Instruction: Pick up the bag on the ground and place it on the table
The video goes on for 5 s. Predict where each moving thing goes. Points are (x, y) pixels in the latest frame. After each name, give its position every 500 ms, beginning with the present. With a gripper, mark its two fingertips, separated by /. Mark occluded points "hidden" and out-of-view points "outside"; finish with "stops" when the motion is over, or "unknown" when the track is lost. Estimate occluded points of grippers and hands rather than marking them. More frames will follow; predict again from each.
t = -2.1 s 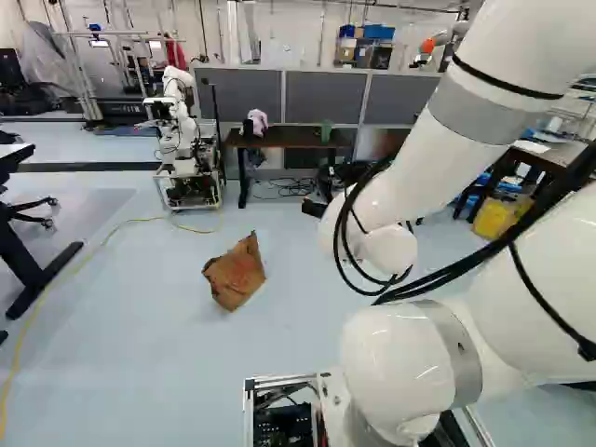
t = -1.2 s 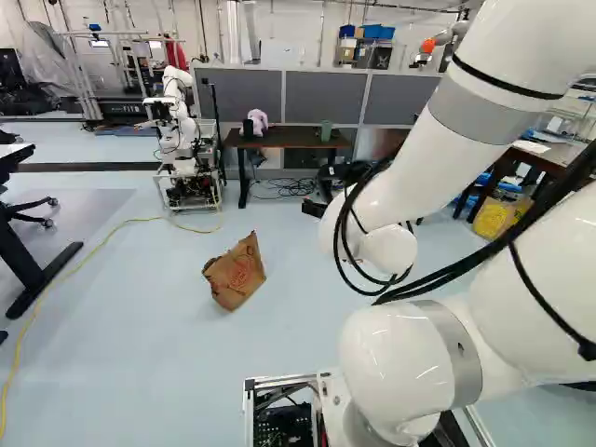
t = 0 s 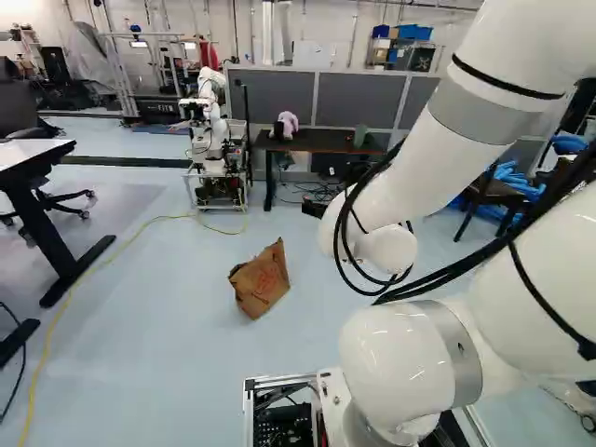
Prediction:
brown paper bag: (261, 280) (277, 287) (286, 295) (295, 304) (299, 309) stops
robot's right gripper: (308, 200)/(349, 199) (308, 200)/(349, 199) (308, 200)/(349, 199) (308, 200)/(349, 199) (307, 200)/(347, 198) (303, 197)/(342, 196) (299, 201)/(336, 200) (298, 209)/(333, 208) (294, 217)/(328, 218) (287, 224)/(320, 225) (278, 233)/(309, 234)

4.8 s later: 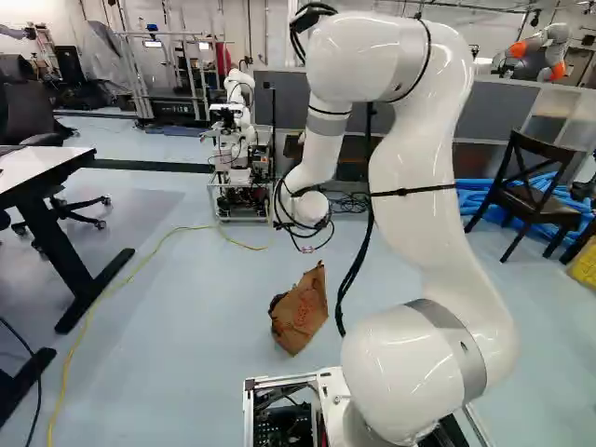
robot's right gripper: (282, 229)/(313, 229) (275, 240)/(307, 241) (277, 251)/(308, 256) (279, 257)/(307, 270) (282, 264)/(305, 284) (283, 271)/(305, 291) (284, 276)/(305, 296) (284, 281)/(304, 302) (285, 284)/(304, 304) (285, 286)/(303, 306) (290, 295)/(296, 302)

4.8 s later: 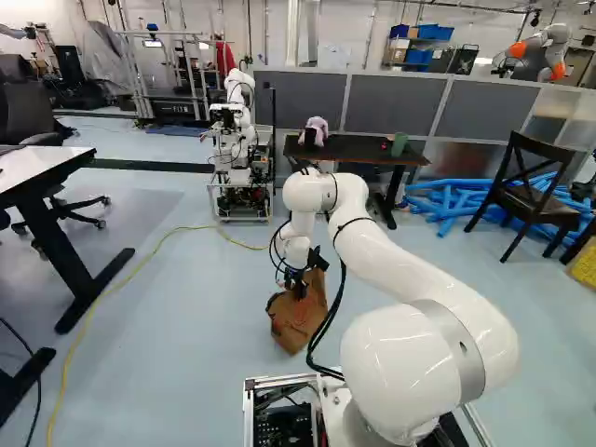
robot's right gripper: (288, 291)/(299, 305) (293, 298)/(294, 299) (293, 297)/(294, 298) (294, 296)/(295, 297) (295, 294)/(296, 295) (295, 293)/(296, 293) (296, 291)/(297, 292) (297, 292)/(298, 292) (299, 291)/(300, 292) stops

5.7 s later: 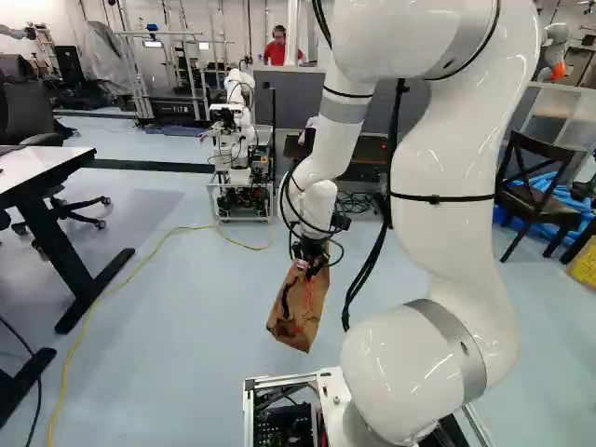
brown paper bag: (300, 302) (302, 295) (304, 289) (304, 283) (304, 277) (306, 270) (311, 262) (314, 249) (317, 235) (320, 221) (324, 211)
robot's right gripper: (304, 284)/(306, 285) (308, 279)/(310, 280) (310, 271)/(311, 271) (310, 262)/(311, 263) (311, 255)/(312, 255) (312, 247)/(314, 248) (317, 238)/(319, 239) (321, 225)/(322, 226) (323, 212)/(324, 213) (326, 200)/(328, 201) (332, 188)/(333, 189)

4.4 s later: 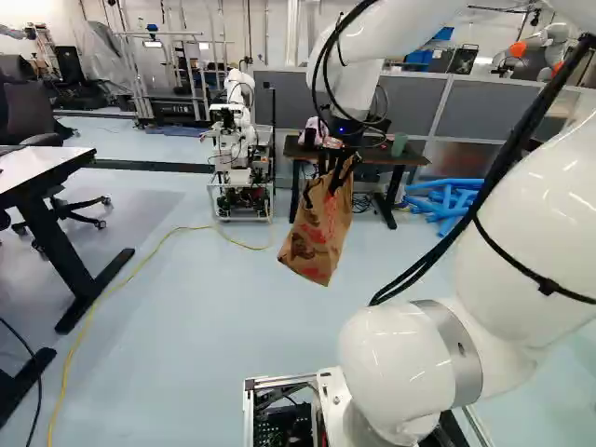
brown paper bag: (319, 223) (323, 213) (326, 206) stops
robot's right gripper: (326, 203)/(327, 203) (331, 190)/(332, 191) (333, 184)/(334, 185) stops

